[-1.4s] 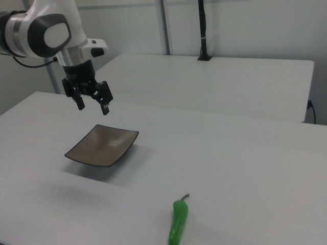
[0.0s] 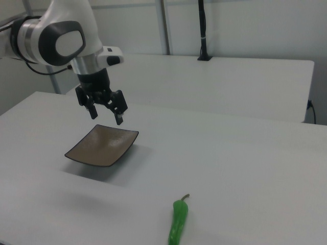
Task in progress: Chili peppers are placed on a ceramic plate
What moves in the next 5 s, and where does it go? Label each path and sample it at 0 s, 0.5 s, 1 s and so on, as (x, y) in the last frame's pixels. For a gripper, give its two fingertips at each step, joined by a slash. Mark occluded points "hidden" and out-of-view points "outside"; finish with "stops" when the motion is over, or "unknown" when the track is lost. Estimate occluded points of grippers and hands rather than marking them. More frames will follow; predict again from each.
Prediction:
green chili pepper: (178, 221) (178, 221) (178, 221) (178, 221) (178, 219) (178, 216) (175, 208) (157, 171) (132, 142) (108, 134) (111, 146)
black two-finger gripper: (95, 118)/(120, 124) (112, 136)/(140, 140) (129, 156)/(159, 159) (147, 187)/(178, 190) (158, 202)/(185, 204) (166, 208)/(185, 210) (169, 207)/(183, 208) (153, 171)/(165, 173) (130, 141)/(140, 143) (104, 126)/(114, 131) (97, 119)/(114, 129)

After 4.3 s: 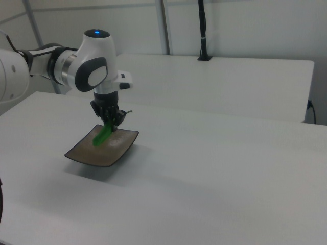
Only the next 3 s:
green chili pepper: (107, 131) (110, 142) (111, 148) stops
black two-finger gripper: (106, 129)/(114, 131) (99, 122)/(114, 130) (92, 117)/(112, 127) (84, 115)/(107, 122) (80, 114)/(104, 120) (77, 113)/(102, 119) (76, 113)/(101, 118)

